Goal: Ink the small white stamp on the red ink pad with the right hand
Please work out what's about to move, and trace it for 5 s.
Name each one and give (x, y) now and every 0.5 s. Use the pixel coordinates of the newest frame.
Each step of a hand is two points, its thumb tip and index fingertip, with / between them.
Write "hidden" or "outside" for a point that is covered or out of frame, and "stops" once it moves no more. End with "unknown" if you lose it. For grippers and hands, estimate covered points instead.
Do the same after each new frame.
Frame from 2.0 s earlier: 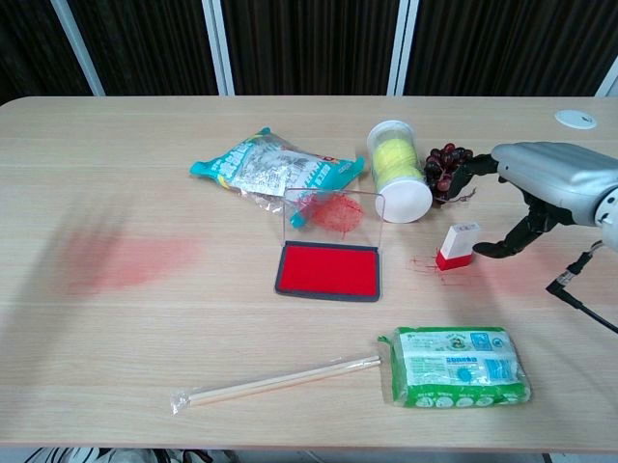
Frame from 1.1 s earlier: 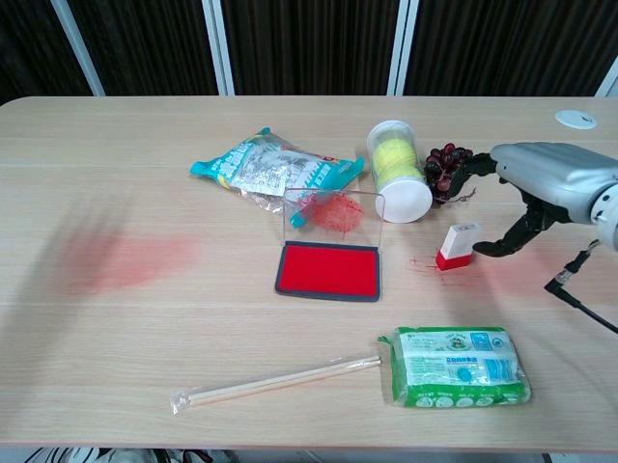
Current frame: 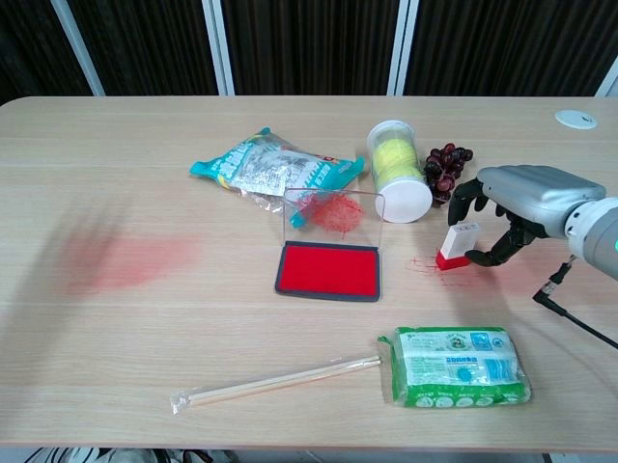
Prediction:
small white stamp with red base: (457, 246) (457, 246) (457, 246) (457, 246) (458, 246) (460, 246) (431, 239) (377, 233) (346, 241) (337, 251) (329, 252)
right robot hand: (466, 255)/(452, 224) (459, 258)/(447, 235) (453, 258)/(445, 239) (450, 256)/(443, 240) (450, 254)/(445, 239) (448, 252)/(445, 237) (419, 244)/(417, 229) (365, 238)/(364, 223) (333, 246)/(333, 231) (323, 258)/(323, 240) (314, 259)/(315, 241)

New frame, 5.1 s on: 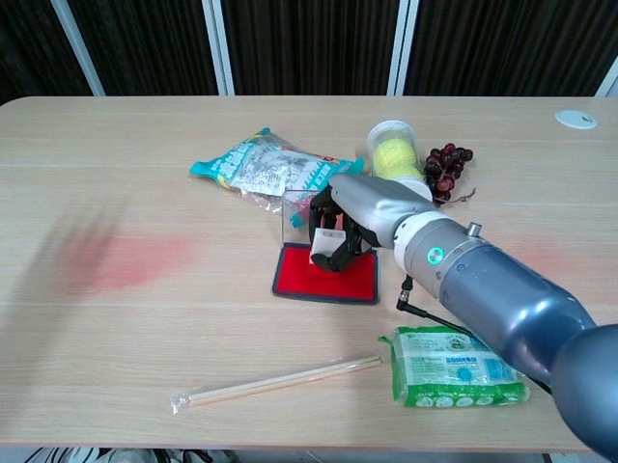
small white stamp with red base: (327, 251) (324, 252) (324, 258) (338, 227) (435, 218) (441, 228) (447, 234) (450, 243) stops
right robot hand: (313, 258)/(313, 240) (311, 258)/(311, 240) (311, 263)/(310, 245) (324, 232)/(323, 214) (421, 223)/(421, 205) (429, 231)/(430, 214) (434, 237)/(435, 221) (438, 246)/(439, 231) (440, 249)/(440, 234) stops

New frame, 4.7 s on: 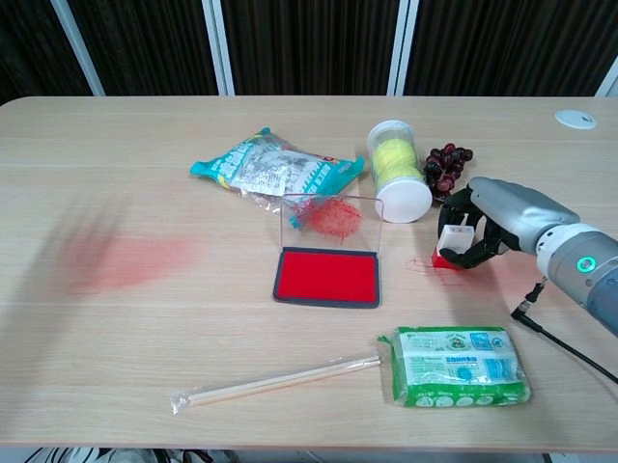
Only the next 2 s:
right robot hand: (441, 252)/(440, 236) (441, 253)/(440, 236) (447, 254)/(438, 238) (448, 265)/(435, 226) (469, 258)/(447, 160)

